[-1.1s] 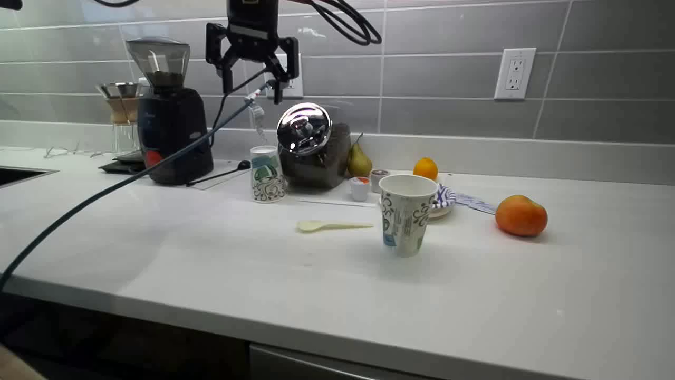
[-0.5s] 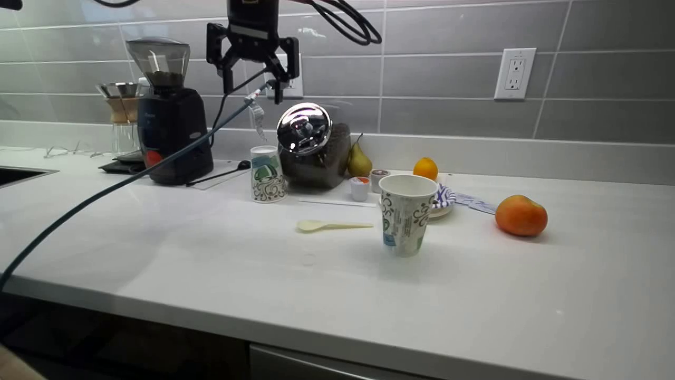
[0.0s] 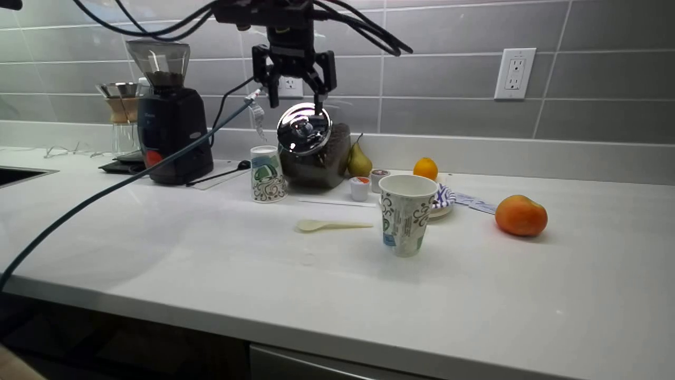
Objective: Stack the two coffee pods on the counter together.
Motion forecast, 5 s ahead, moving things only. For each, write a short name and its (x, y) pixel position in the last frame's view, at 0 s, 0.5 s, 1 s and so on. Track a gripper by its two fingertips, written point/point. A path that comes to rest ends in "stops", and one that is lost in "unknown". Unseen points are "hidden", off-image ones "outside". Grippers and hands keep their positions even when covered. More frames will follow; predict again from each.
white coffee pod with orange lid: (360, 189) (360, 189) (360, 189) (360, 189) (360, 189) (360, 189) (360, 189) (360, 189) (360, 189) (361, 181) (369, 168)
gripper: (317, 113)/(277, 107) (339, 140)/(302, 136) (340, 139)/(302, 136) (359, 150)/(319, 147) (368, 164)/(330, 158) (367, 166)/(329, 161) (370, 170)/(332, 168) (376, 178)/(340, 176) (371, 186)/(346, 184) (371, 180)/(350, 179) (379, 162)/(358, 159)

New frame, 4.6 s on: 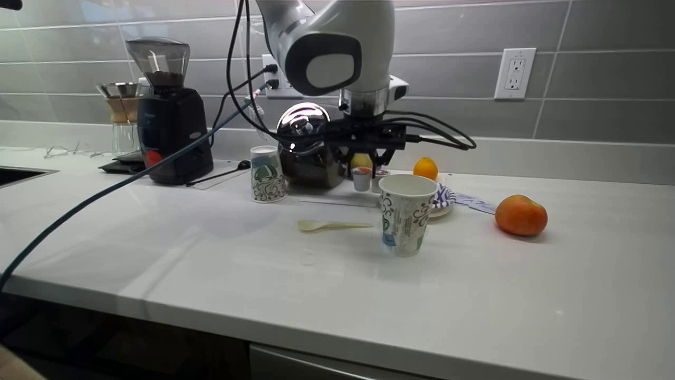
white coffee pod with orange lid: (362, 179) (371, 165) (376, 156) (378, 159) stops
gripper: (372, 176)/(351, 175) (382, 160)/(361, 156) (387, 152)/(366, 148) (389, 157)/(370, 153) (392, 158)/(373, 154) (391, 159)/(372, 155) (391, 160)/(372, 156) (396, 159)/(369, 153) (404, 148)/(368, 141) (390, 131)/(349, 127) (382, 91)/(324, 90)

